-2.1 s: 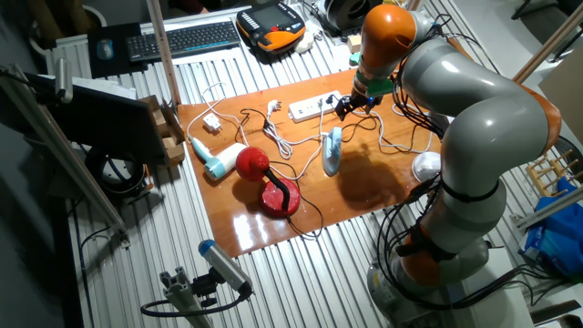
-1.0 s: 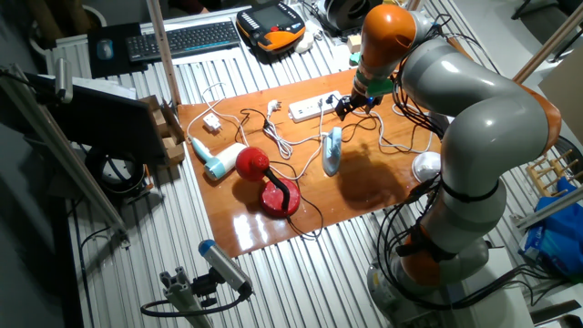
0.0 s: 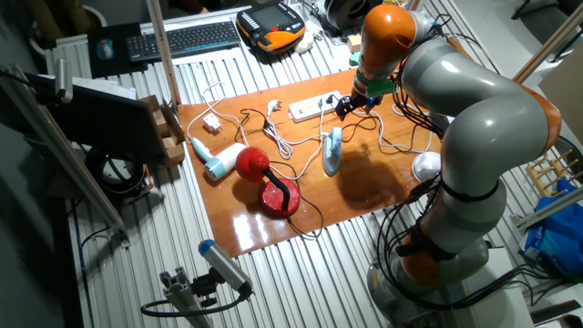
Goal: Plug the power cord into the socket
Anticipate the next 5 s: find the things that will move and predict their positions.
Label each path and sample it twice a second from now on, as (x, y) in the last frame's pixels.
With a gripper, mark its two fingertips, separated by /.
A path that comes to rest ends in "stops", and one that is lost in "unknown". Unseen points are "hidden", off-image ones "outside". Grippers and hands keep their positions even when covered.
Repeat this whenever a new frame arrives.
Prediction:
gripper: (341, 119)/(364, 113) (344, 119)/(361, 115) (347, 117)/(354, 116) (346, 117)/(346, 117) (339, 118)/(339, 118) (332, 121)/(332, 121) (325, 122)/(325, 122) (319, 124)/(319, 124) stops

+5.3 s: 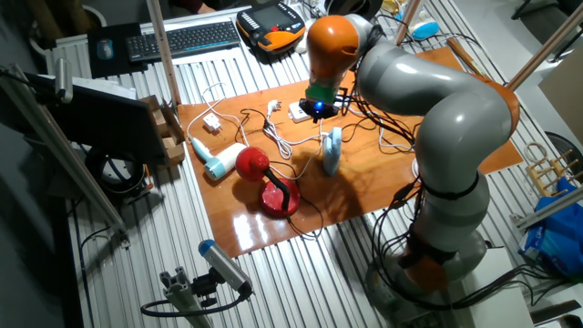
gripper: (315, 121)/(315, 121) (316, 121)/(316, 121) (316, 121)/(316, 121) (314, 121)/(314, 121) (301, 121)/(301, 121) (292, 121)/(292, 121) (289, 123)/(289, 123) (288, 123)/(288, 123) (288, 123)/(288, 123) (287, 122)/(287, 122) (281, 121)/(281, 121)

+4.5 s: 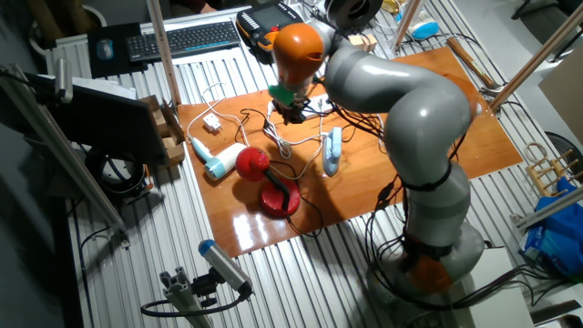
gripper: (287, 122)/(287, 122) (281, 121)/(281, 121) (280, 114)/(280, 114) (280, 113)/(280, 113) (277, 113)/(277, 113) (277, 113)/(277, 113) (277, 109)/(277, 109) (277, 108)/(277, 108) (277, 108)/(277, 108) (277, 108)/(277, 108) (273, 110)/(273, 110)

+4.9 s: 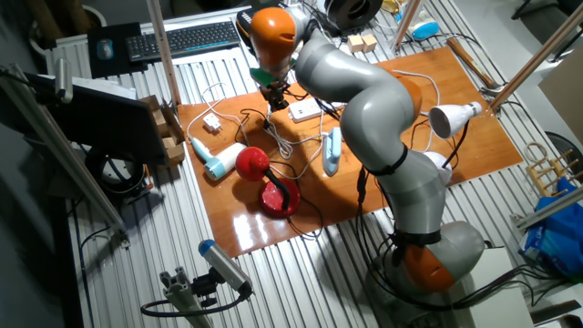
gripper: (274, 109)/(274, 109) (272, 111)/(272, 111) (272, 110)/(277, 116) (268, 111)/(276, 120) (265, 114)/(274, 122) (265, 116)/(274, 123) (264, 118)/(273, 125) (263, 119)/(272, 127) (265, 120)/(270, 125) (264, 119)/(271, 125) (262, 116)/(271, 124)

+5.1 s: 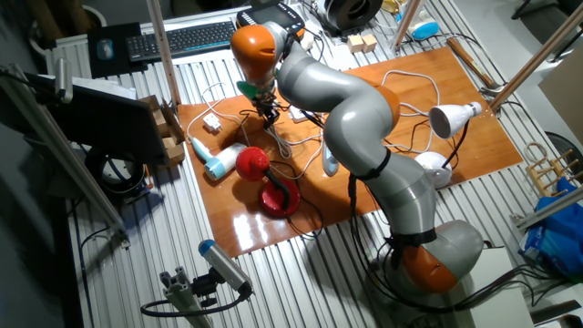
black power plug: (266, 125) (266, 125) (266, 125) (266, 125) (266, 125) (266, 125) (266, 124) (267, 123) (269, 120) (275, 115) (280, 110)
gripper: (262, 115)/(270, 123) (261, 115)/(269, 123) (261, 117)/(270, 125) (261, 119)/(269, 127) (261, 119)/(269, 127) (263, 121)/(268, 126) (265, 123)/(267, 125) (265, 122)/(268, 124) (267, 119)/(269, 121) (269, 116)/(271, 118) (276, 111)/(278, 113)

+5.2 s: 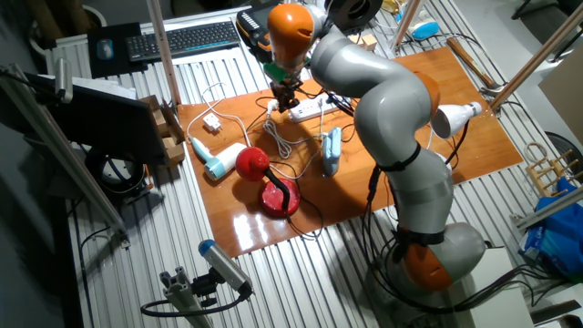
black power plug: (282, 108) (286, 108) (289, 108) (292, 109) (295, 108) (302, 104) (307, 103) stops
gripper: (281, 108)/(283, 110) (291, 107)/(293, 109) (291, 107)/(293, 109) (291, 107)/(293, 110) (295, 105)/(297, 108) (303, 102)/(305, 104) (310, 101)/(312, 103) stops

